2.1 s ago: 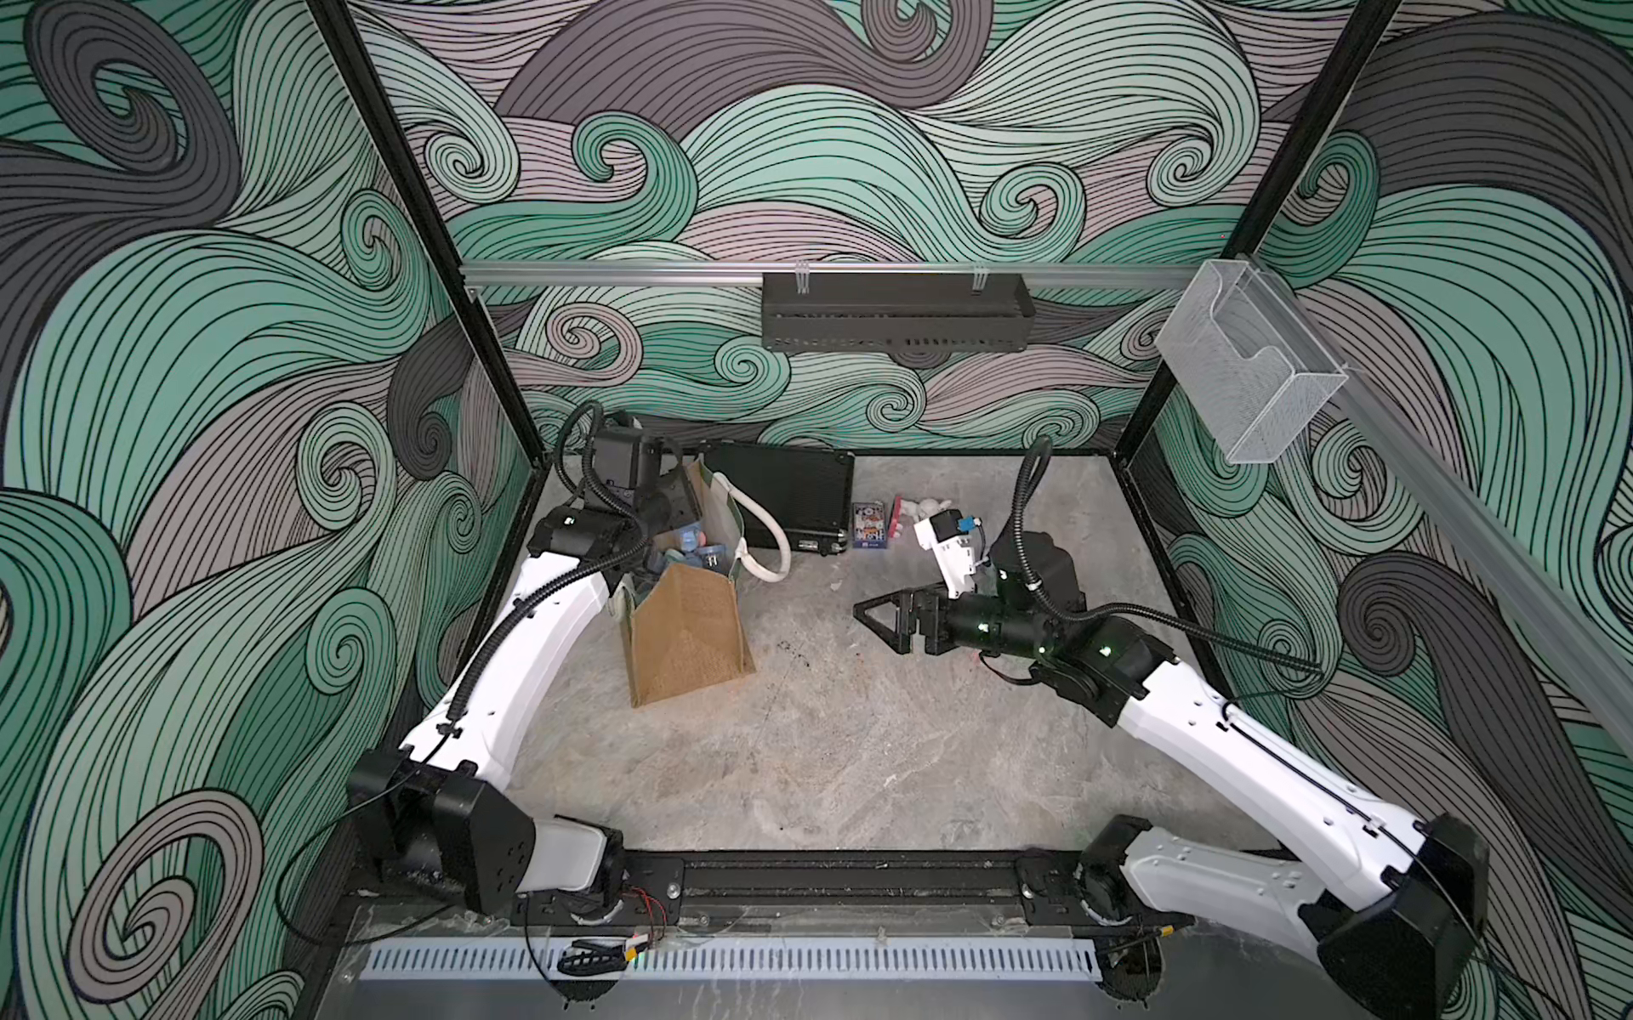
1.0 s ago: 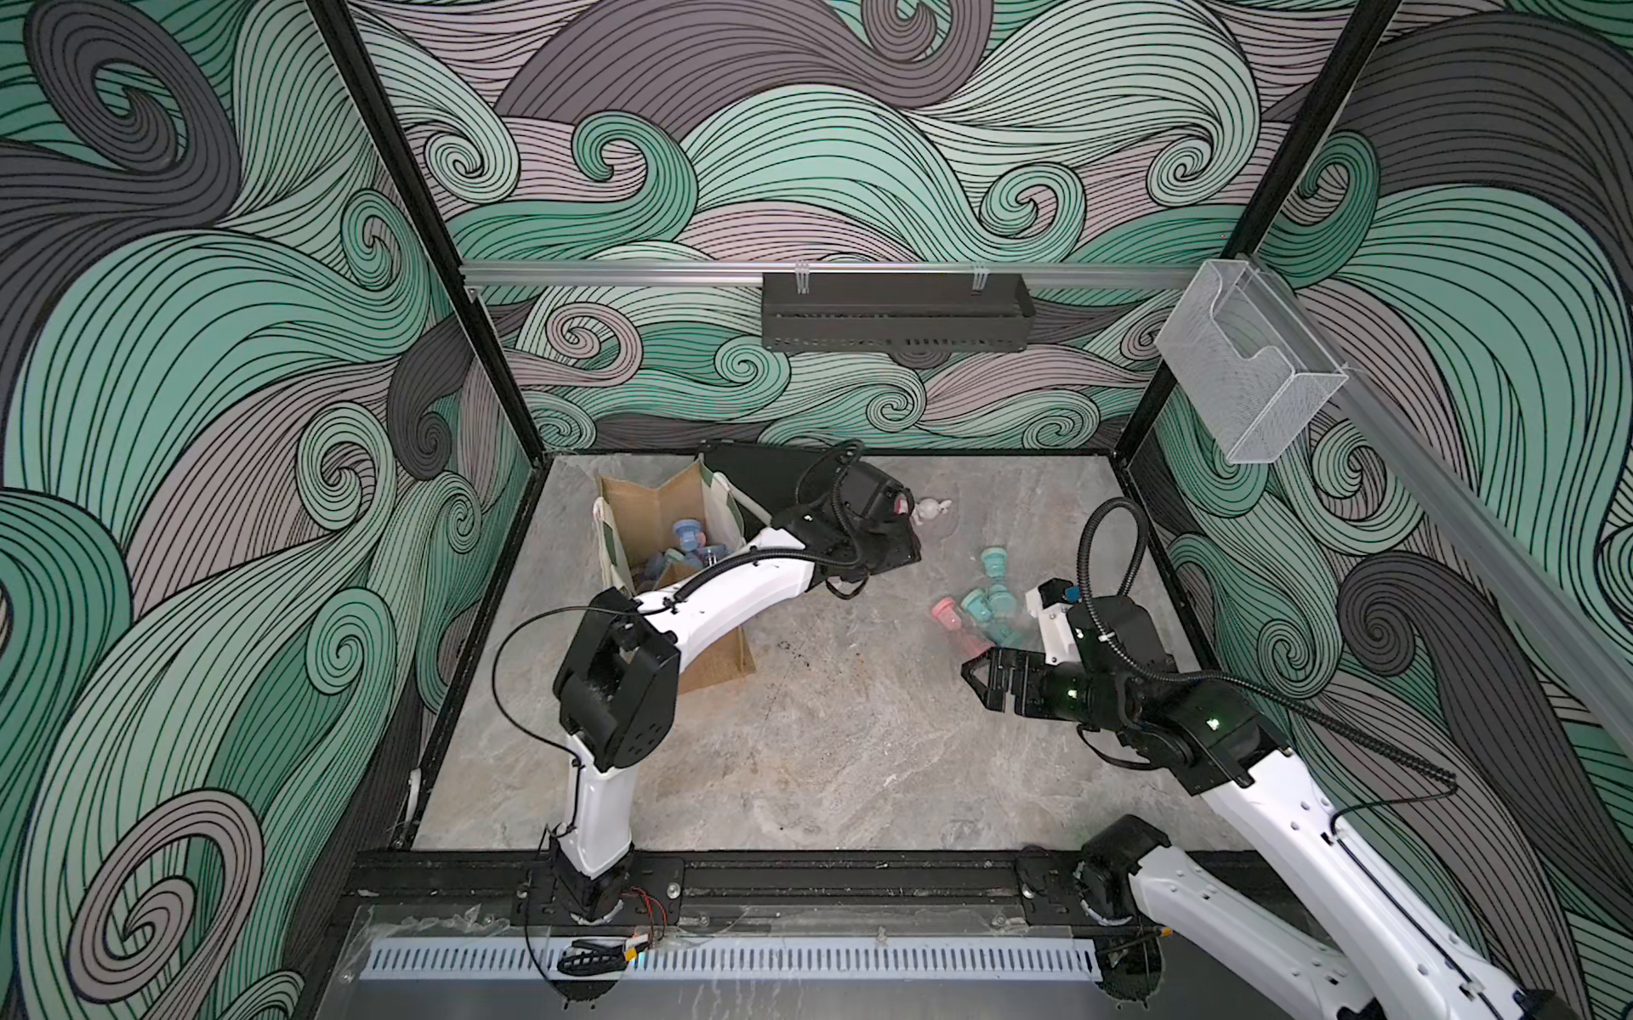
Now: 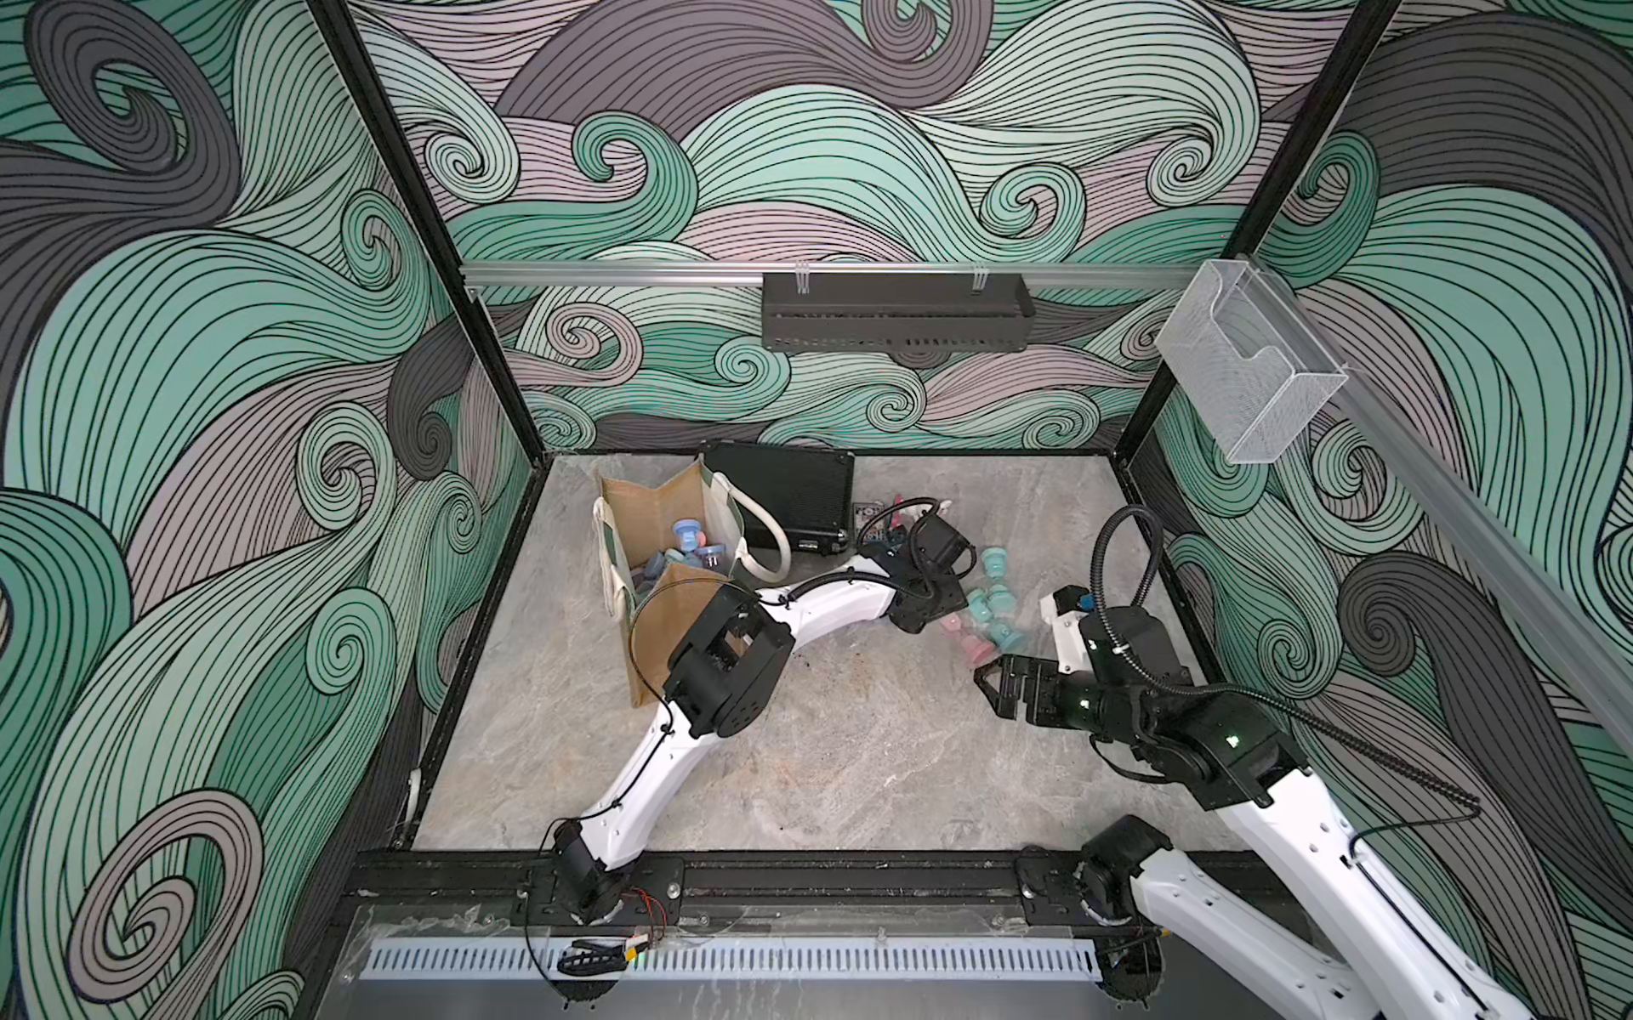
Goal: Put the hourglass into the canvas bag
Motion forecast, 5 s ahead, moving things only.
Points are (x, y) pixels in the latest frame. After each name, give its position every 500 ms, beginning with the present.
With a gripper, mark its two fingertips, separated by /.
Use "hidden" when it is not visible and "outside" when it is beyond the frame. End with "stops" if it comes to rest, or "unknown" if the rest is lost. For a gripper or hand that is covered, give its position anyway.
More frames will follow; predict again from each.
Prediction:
pink hourglass: (962, 632) (960, 635) (941, 648) (935, 643) (903, 607) (857, 568) (744, 530) (689, 543) hidden hidden hidden
robot's left gripper: (926, 615)/(959, 600) (929, 621)/(955, 610) (910, 628)/(937, 617) (913, 628)/(937, 618) (894, 604)/(920, 596) (827, 518)/(858, 514) (702, 468)/(735, 465) (650, 499)/(680, 495) (662, 539)/(689, 534) (652, 541)/(692, 533) (653, 516)/(700, 504)
robot's right gripper: (977, 675)/(1039, 683) (977, 674)/(1039, 683) (975, 670)/(1037, 679) (973, 666)/(1035, 675) (963, 656)/(1021, 663) (911, 643)/(963, 638) (844, 639)/(889, 625) (824, 630)/(867, 615) (825, 630)/(869, 615) (839, 625)/(886, 612) (887, 611)/(940, 611)

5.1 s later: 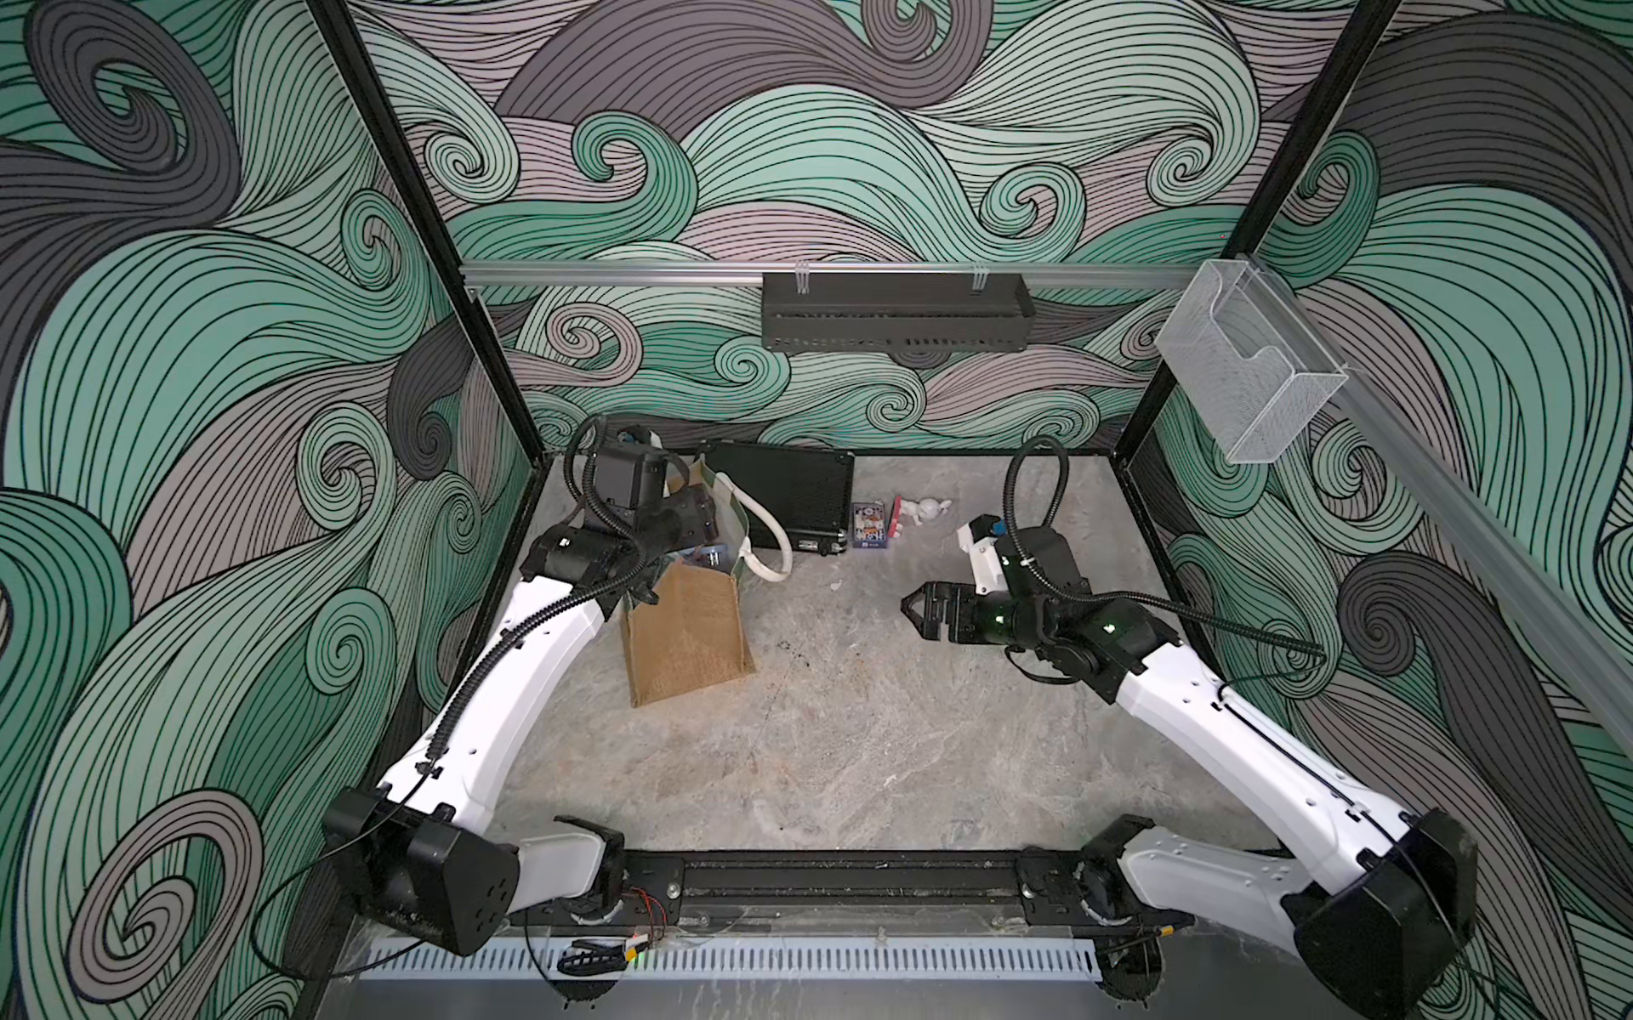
teal hourglass: hidden hidden hidden (985, 628) (974, 632) (970, 631) (944, 612) (875, 593) (816, 588) (800, 586) (784, 570)
robot's left gripper: (665, 518)/(713, 505) (732, 536)/(787, 528) (741, 552)/(803, 549) (731, 550)/(797, 549) (726, 554)/(793, 552) (724, 553)/(791, 551) (712, 549)/(779, 543) (731, 549)/(790, 531) (772, 557)/(816, 538) (789, 559)/(817, 546) (789, 554)/(811, 545)
robot's right gripper: (903, 605)/(960, 609) (957, 594)/(1017, 610) (966, 605)/(1023, 622) (948, 629)/(999, 642) (953, 655)/(998, 660) (961, 663)/(989, 664) (942, 642)/(968, 642) (873, 632)/(895, 625) (804, 631)/(822, 620) (795, 620)/(814, 608) (792, 621)/(814, 606)

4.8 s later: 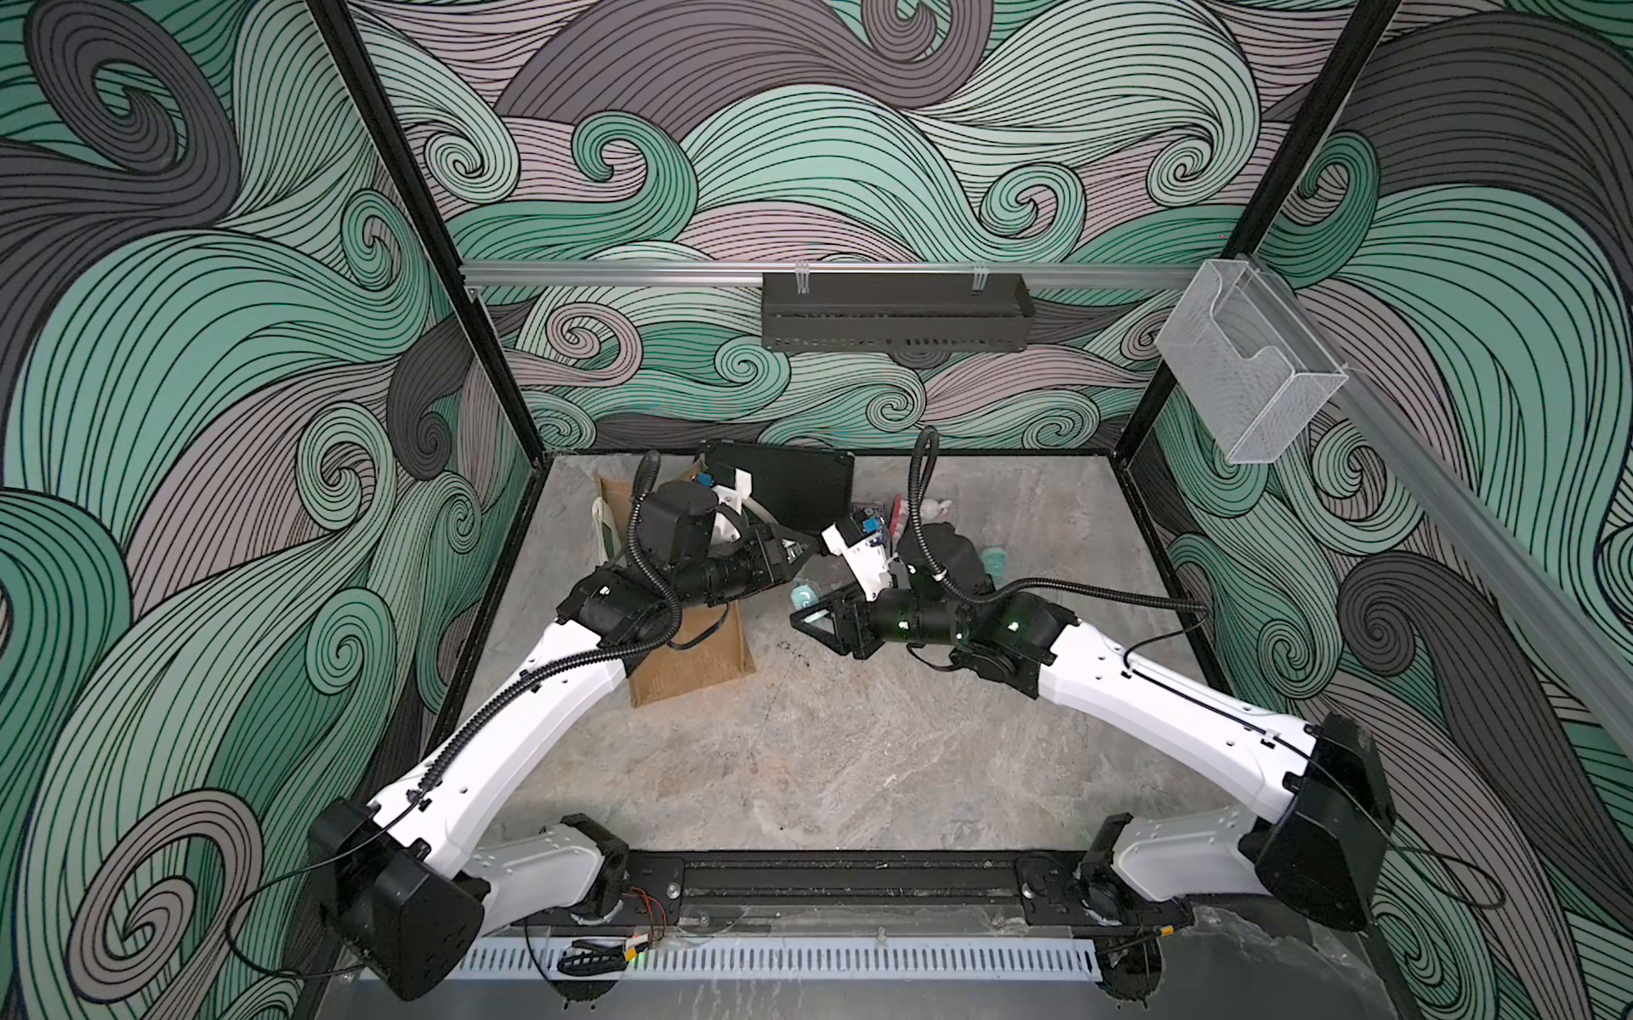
teal hourglass: (799, 584) (768, 555) (708, 535) (672, 540) (667, 555) (661, 561) (656, 566) (653, 569) (653, 569) hidden hidden
teal hourglass: (998, 581) hidden (998, 581) (998, 581) hidden hidden (987, 574) (980, 574) (938, 573) (869, 571) (834, 569)
robot's left gripper: (791, 555)/(813, 546) (774, 544)/(798, 536) (664, 481)/(693, 473) (655, 500)/(683, 494) (651, 528)/(678, 519) (642, 529)/(674, 519) (629, 522)/(672, 507) (634, 524)/(683, 505) (665, 527)/(711, 500) (774, 553)/(818, 530) (810, 554)/(849, 534)
robot's right gripper: (795, 620)/(813, 608) (795, 620)/(830, 596) (934, 545)/(994, 552) (974, 576)/(1031, 597) (975, 579)/(1027, 601) (975, 590)/(1018, 608) (977, 594)/(1009, 606) (974, 599)/(997, 607) (926, 597)/(949, 604) (866, 606)/(884, 606) (832, 606)/(848, 603)

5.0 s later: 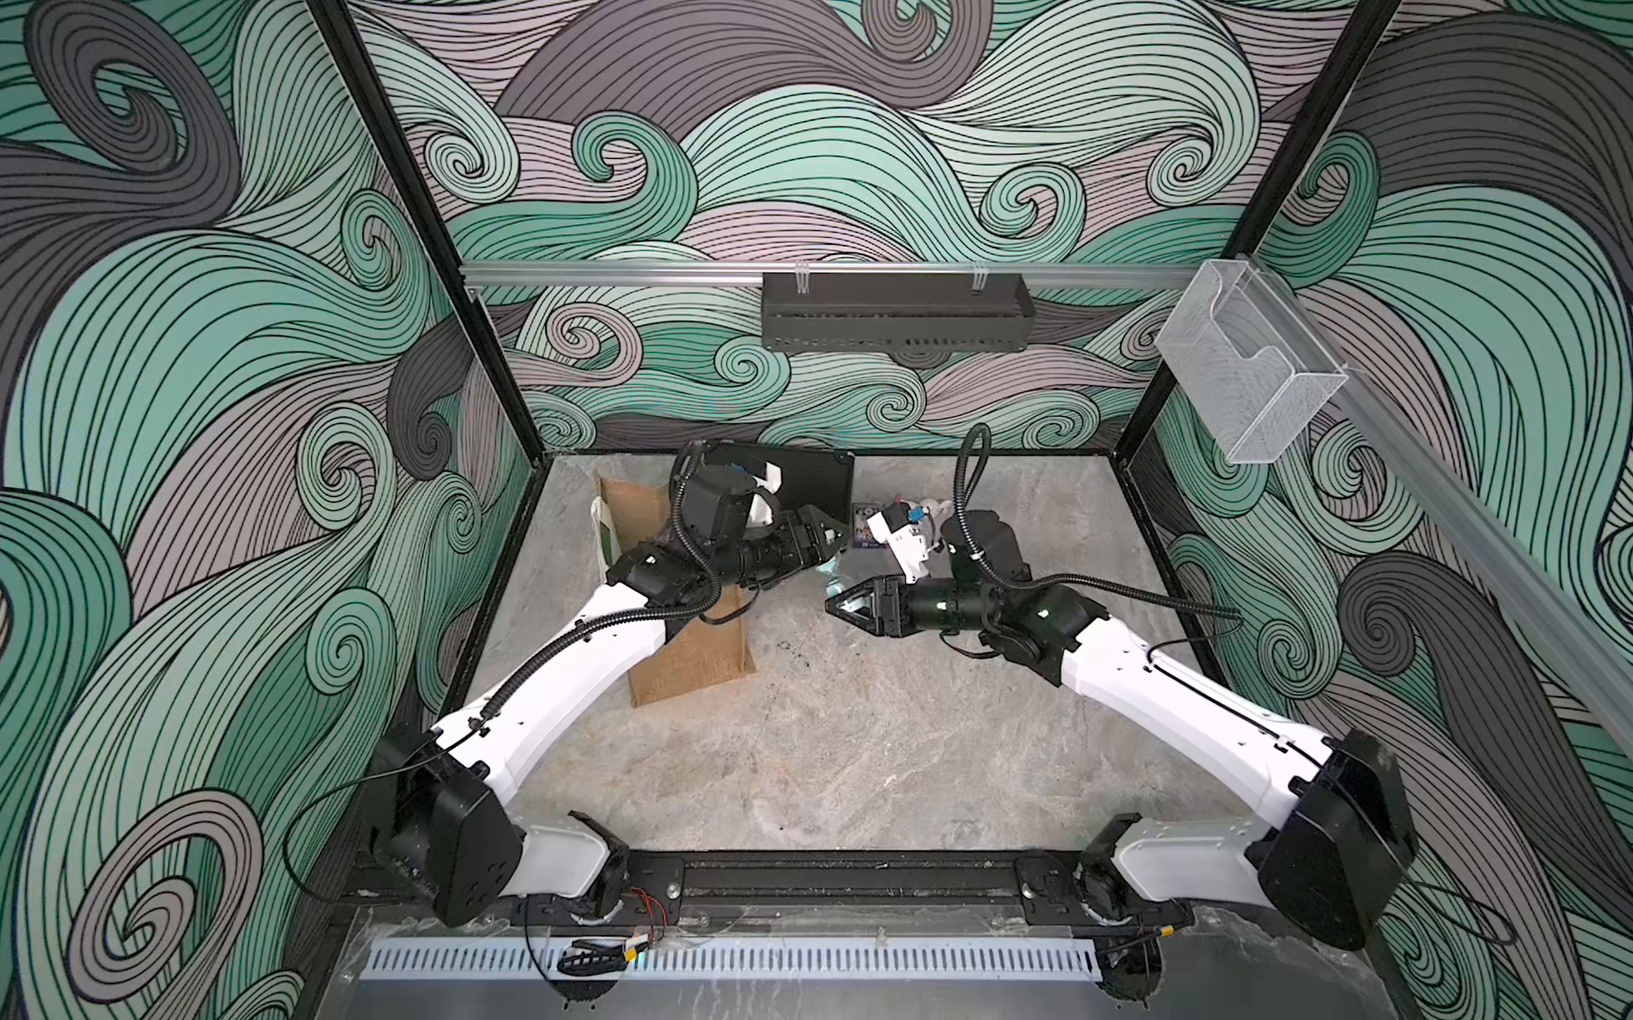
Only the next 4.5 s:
teal hourglass: (832, 569) (827, 566) (827, 566) (719, 520) (681, 548) hidden (671, 548) stops
robot's left gripper: (811, 554)/(849, 534) (822, 540)/(844, 529) (818, 532)/(836, 523) (692, 461)/(717, 454) (661, 511)/(685, 506) (653, 532)/(682, 525) (615, 509)/(682, 494) (476, 606)/(540, 557) (529, 633)/(589, 600) (570, 617)/(630, 599)
robot's right gripper: (830, 605)/(846, 603) (824, 601)/(840, 598) (821, 602)/(849, 595) (895, 546)/(944, 542) (925, 545)/(975, 553) (945, 543)/(992, 558) (958, 535)/(1007, 553) (1045, 545)/(1107, 574) (1041, 580)/(1105, 596) (1013, 585)/(1074, 589)

